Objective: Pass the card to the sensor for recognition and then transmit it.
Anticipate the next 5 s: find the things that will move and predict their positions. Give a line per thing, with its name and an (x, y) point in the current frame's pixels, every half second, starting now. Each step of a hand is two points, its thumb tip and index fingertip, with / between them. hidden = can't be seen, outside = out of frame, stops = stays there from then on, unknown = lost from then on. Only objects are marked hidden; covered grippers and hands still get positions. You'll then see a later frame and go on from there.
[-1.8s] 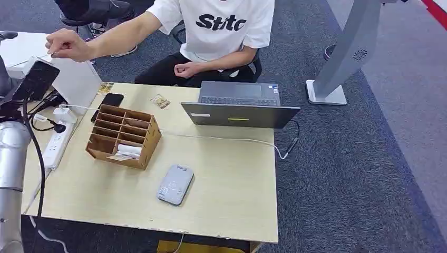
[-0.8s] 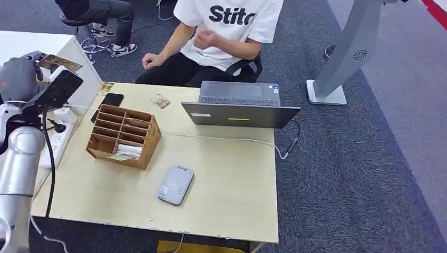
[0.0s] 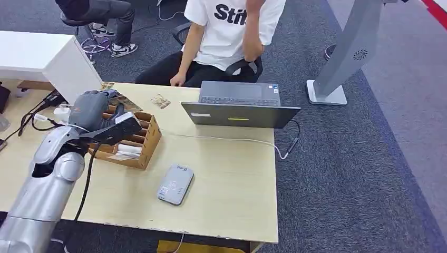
brown printed card: (124, 103) (147, 115) (161, 126) (168, 143) (166, 159) (168, 166) (169, 173) (154, 144) (126, 100) (98, 71) (99, 58)
gray robot hand: (122, 106)/(117, 94) (144, 116)/(142, 105) (156, 125)/(157, 115) (165, 143)/(167, 133) (163, 158)/(170, 149) (164, 162)/(169, 154) (165, 167)/(169, 159) (149, 145)/(155, 136) (120, 101)/(123, 91) (91, 74)/(92, 63) (89, 71)/(85, 51)
human hand on the left: (178, 87)/(173, 87) (181, 87)/(176, 88) (182, 87)/(177, 88) (182, 87)/(177, 88) (182, 87)/(177, 88) (182, 87)/(177, 88) (182, 87)/(177, 88) (174, 83)/(169, 84) (141, 68)/(138, 73) (99, 65)/(102, 76) (98, 53)/(100, 64)
human hand on the right: (250, 0)/(256, 0) (253, 1)/(261, 0) (254, 1)/(263, 0) (254, 0)/(263, 0) (255, 0)/(263, 0) (256, 0)/(264, 0) (256, 1)/(265, 0) (244, 13)/(249, 13) (193, 58)/(192, 65) (182, 74)/(185, 78) (183, 76)/(187, 81)
background person's hand: outside outside outside outside outside outside (114, 16)/(110, 21) (113, 25)/(111, 30) (109, 26)/(106, 31) stops

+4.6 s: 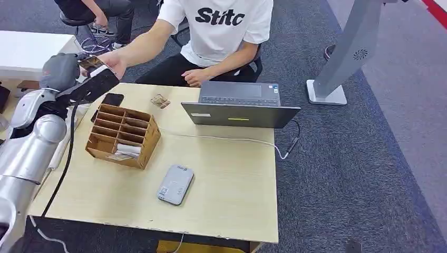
brown printed card: (93, 65) (100, 56) (146, 82) (159, 95) (159, 97) (157, 98) (154, 96) stops
gray robot hand: (86, 71)/(86, 57) (90, 71)/(85, 49) (101, 77)/(96, 39) (128, 93)/(128, 48) (131, 113)/(133, 66) (125, 134)/(128, 86) (109, 157)/(114, 112) (105, 177)/(113, 133) (109, 176)/(113, 134) (116, 168)/(114, 130) (122, 165)/(119, 128)
human hand on the left: (95, 59)/(100, 71) (99, 51)/(100, 62) (145, 79)/(142, 84) (164, 94)/(158, 98) (164, 95)/(158, 101) (163, 94)/(155, 101) (158, 92)/(151, 97) (153, 92)/(148, 97) stops
human hand on the right: (182, 75)/(185, 79) (183, 77)/(187, 81) (184, 77)/(188, 83) (183, 73)/(188, 80) (195, 74)/(197, 81) (205, 76)/(205, 83) (199, 78)/(201, 83) (197, 76)/(198, 83) stops

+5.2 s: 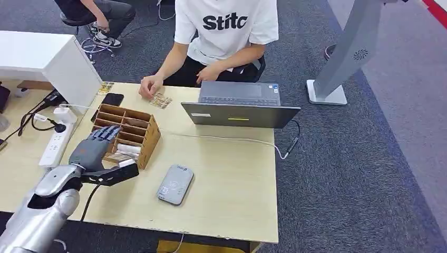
brown printed card: (121, 157) (121, 157) (118, 157) (116, 155) (112, 143) (102, 108) (68, 80) (28, 47) (61, 59) (128, 87) (156, 102)
wooden desk organizer: (124, 136) (124, 136) (122, 141) (120, 145) stops
gray robot hand: (124, 164)/(122, 128) (125, 167)/(126, 136) (121, 162)/(122, 142) (116, 157)/(118, 145) (112, 145)/(114, 133) (100, 111)/(98, 99) (67, 85)/(64, 70) (27, 53)/(23, 36) (38, 59)/(31, 33) (63, 66)/(32, 21) (73, 100)/(30, 52)
human hand on the left: (152, 92)/(149, 97) (152, 92)/(149, 97) (152, 92)/(149, 97) (152, 92)/(149, 97) (154, 93)/(150, 99) (117, 89)/(109, 96) (82, 73)/(81, 85) (55, 45)/(51, 57) (76, 56)/(71, 65) (130, 83)/(122, 87) (154, 98)/(142, 101)
human hand on the right: (196, 75)/(198, 82) (196, 75)/(198, 82) (196, 76)/(197, 83) (196, 78)/(196, 85) (197, 82)/(199, 87) (197, 82)/(199, 87) (201, 82)/(203, 86) stops

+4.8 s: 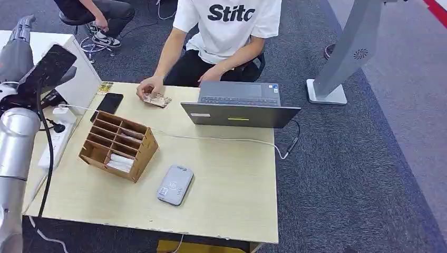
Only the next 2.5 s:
gray robot hand: (75, 68)/(34, 16) (71, 147)/(24, 107) outside outside outside outside
human hand on the left: (153, 95)/(142, 99) (156, 101)/(142, 106) (158, 100)/(145, 107) (163, 99)/(149, 109) (158, 94)/(149, 101) (154, 91)/(148, 95)
human hand on the right: (199, 80)/(203, 85) (205, 79)/(207, 85) (213, 75)/(216, 82) (220, 72)/(222, 80) (221, 73)/(224, 81) (221, 75)/(225, 82)

